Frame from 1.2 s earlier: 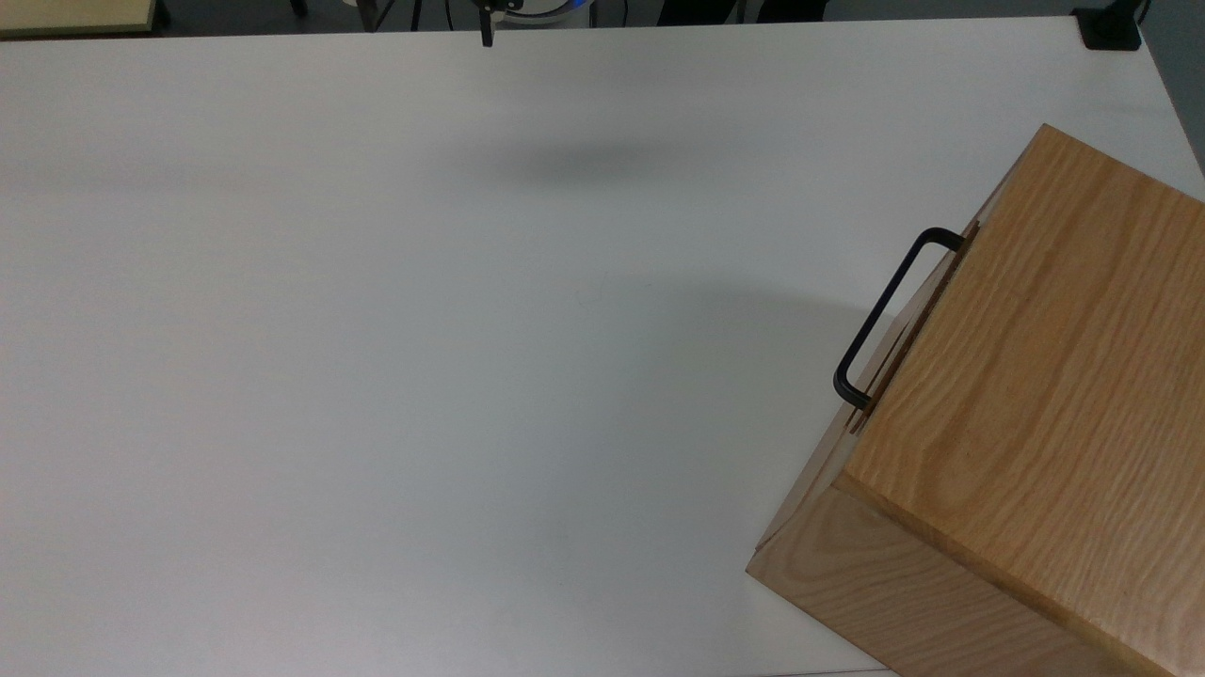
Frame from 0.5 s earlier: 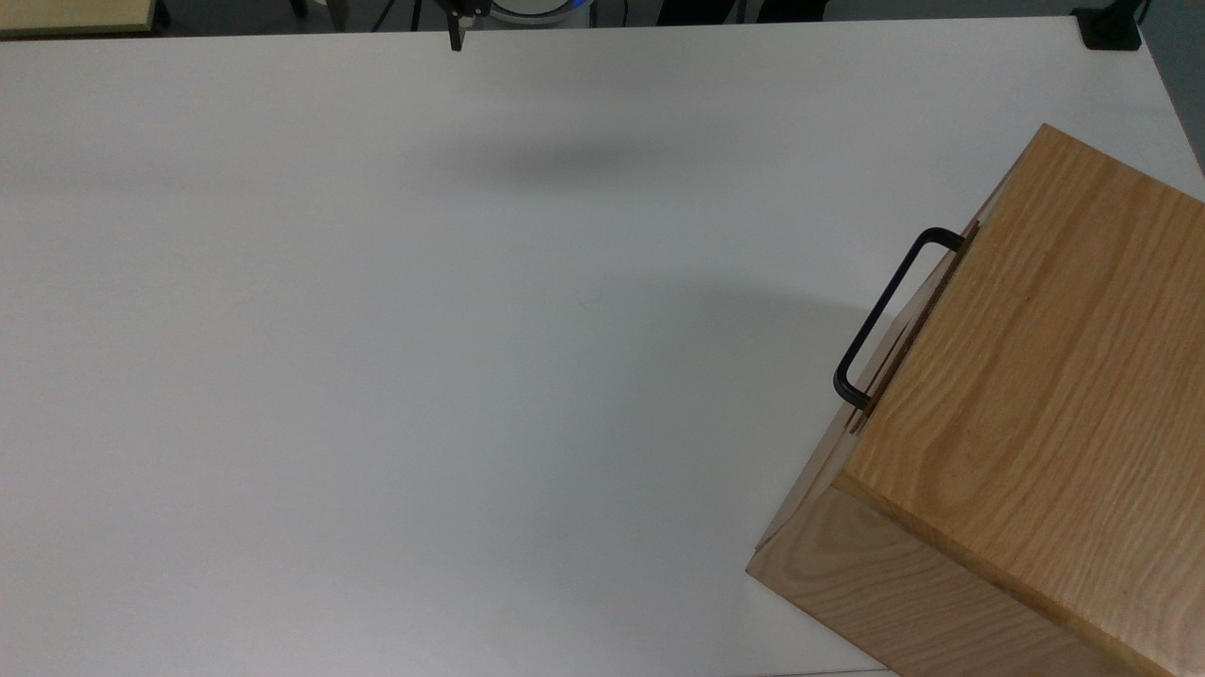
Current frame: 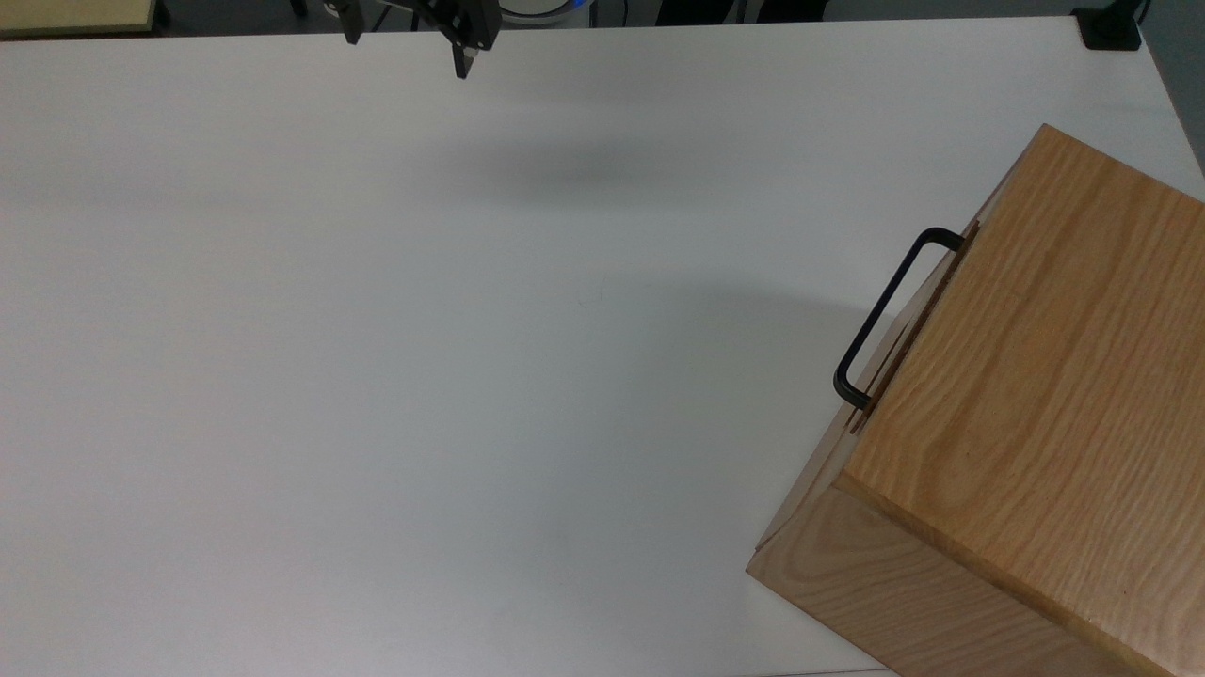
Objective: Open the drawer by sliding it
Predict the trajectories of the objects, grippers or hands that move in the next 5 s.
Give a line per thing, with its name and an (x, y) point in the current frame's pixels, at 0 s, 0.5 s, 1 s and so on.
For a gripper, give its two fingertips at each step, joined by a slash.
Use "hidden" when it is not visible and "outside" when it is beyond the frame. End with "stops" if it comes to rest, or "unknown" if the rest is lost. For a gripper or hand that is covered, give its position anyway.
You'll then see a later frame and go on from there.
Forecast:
wooden drawer with black handle: (1054, 406) (1054, 406) (1054, 406) (1054, 406) (1054, 406) (1054, 406) (1054, 406) (1054, 406) (1053, 405) (1049, 404) (1025, 390)
gripper: (360, 38)/(459, 69) (482, 89)/(574, 128) (636, 180)/(722, 221) (730, 247)/(818, 276) (784, 270)/(882, 288) (841, 315)/(912, 322) (861, 317)/(920, 321) (861, 299)/(919, 305) (853, 303)/(898, 309) (870, 298)/(893, 301) (872, 296)/(887, 298)

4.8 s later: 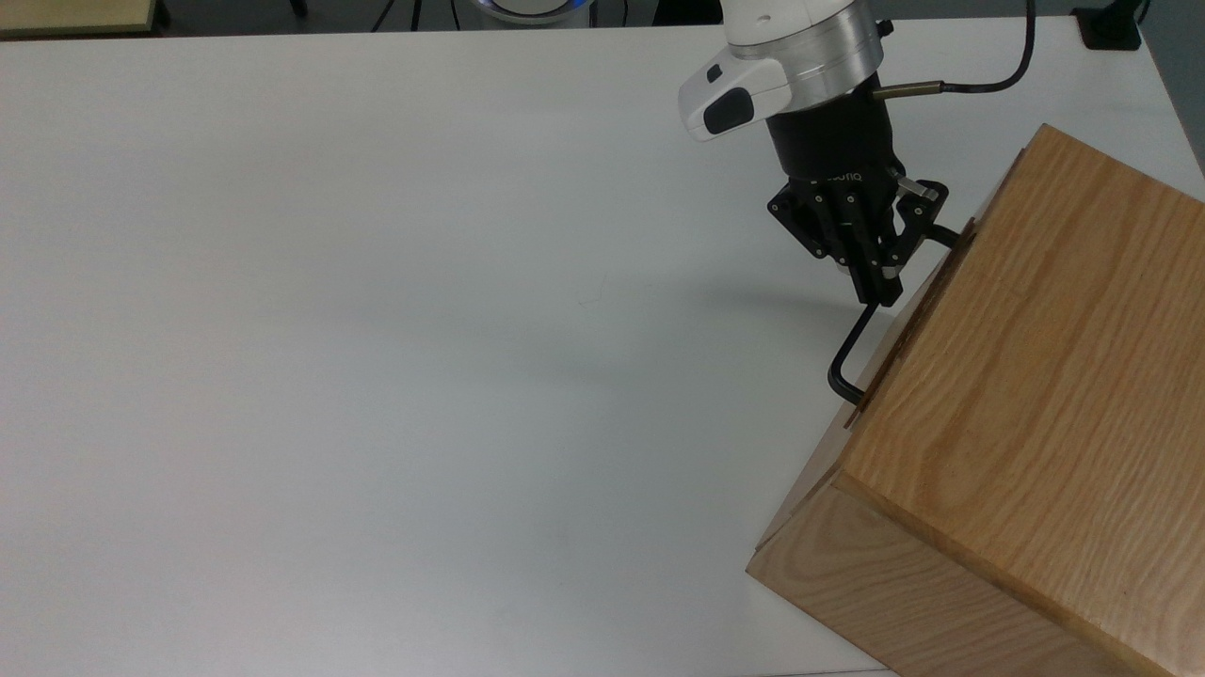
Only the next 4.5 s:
wooden drawer with black handle: (1047, 402) (989, 371) (891, 320) (824, 285) (810, 276) stops
gripper: (875, 298)/(890, 300) (827, 272)/(842, 274) (730, 224)/(743, 227) (662, 194)/(673, 197) (577, 175)/(623, 195) (474, 80)/(559, 116) (421, 10)/(524, 36) outside (451, 16)/(560, 29) (439, 17)/(550, 22)

